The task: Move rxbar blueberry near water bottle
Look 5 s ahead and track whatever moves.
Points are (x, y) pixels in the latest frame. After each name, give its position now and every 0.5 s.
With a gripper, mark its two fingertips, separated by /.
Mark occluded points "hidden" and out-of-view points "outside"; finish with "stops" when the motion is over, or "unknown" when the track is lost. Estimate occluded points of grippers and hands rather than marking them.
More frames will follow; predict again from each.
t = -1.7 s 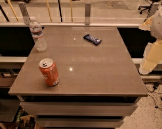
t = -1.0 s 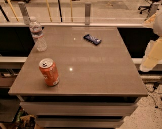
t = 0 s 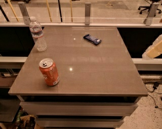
robot gripper: (144, 57)/(160, 21) (142, 49)/(161, 20) (136, 45)/(156, 17) (129, 42)/(150, 16) (124, 40)/(146, 16) (119, 38)/(141, 17) (114, 37)/(136, 19) (109, 38)/(130, 21) (105, 39)/(124, 24) (103, 40)/(120, 25) (101, 41)/(117, 26)

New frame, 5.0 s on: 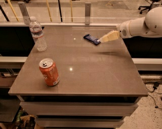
robot gripper: (101, 41)/(117, 26) (97, 42)/(113, 27) (93, 42)/(109, 27) (90, 42)/(106, 28) (90, 42)/(105, 28) (89, 43)/(105, 29) (89, 43)/(104, 30) (88, 43)/(103, 30) (87, 44)/(102, 30) (87, 44)/(101, 31) (87, 44)/(101, 32)

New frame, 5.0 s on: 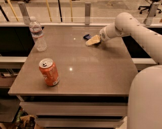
dark blue snack bar: (92, 40) (92, 39) (92, 39) (92, 38) (91, 37) (89, 35) (85, 34) (80, 33) (73, 36) (67, 39) (61, 42)
robot gripper: (87, 44)/(101, 32) (88, 43)/(98, 34) (89, 41)/(96, 36) (90, 40)/(94, 36) (89, 39)/(92, 35) (87, 38)/(90, 34) (83, 36)/(86, 32) (78, 35)/(81, 31) (71, 38)/(74, 34) (65, 41)/(68, 37) (60, 45)/(62, 40)

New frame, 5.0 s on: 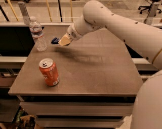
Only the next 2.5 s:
dark blue snack bar: (61, 42) (59, 45) (59, 46) (60, 47) stops
robot gripper: (60, 45)/(62, 40) (58, 47)/(61, 42) (58, 49)/(60, 44) (58, 50)/(61, 45) (58, 50)/(61, 45) (57, 51)/(61, 44)

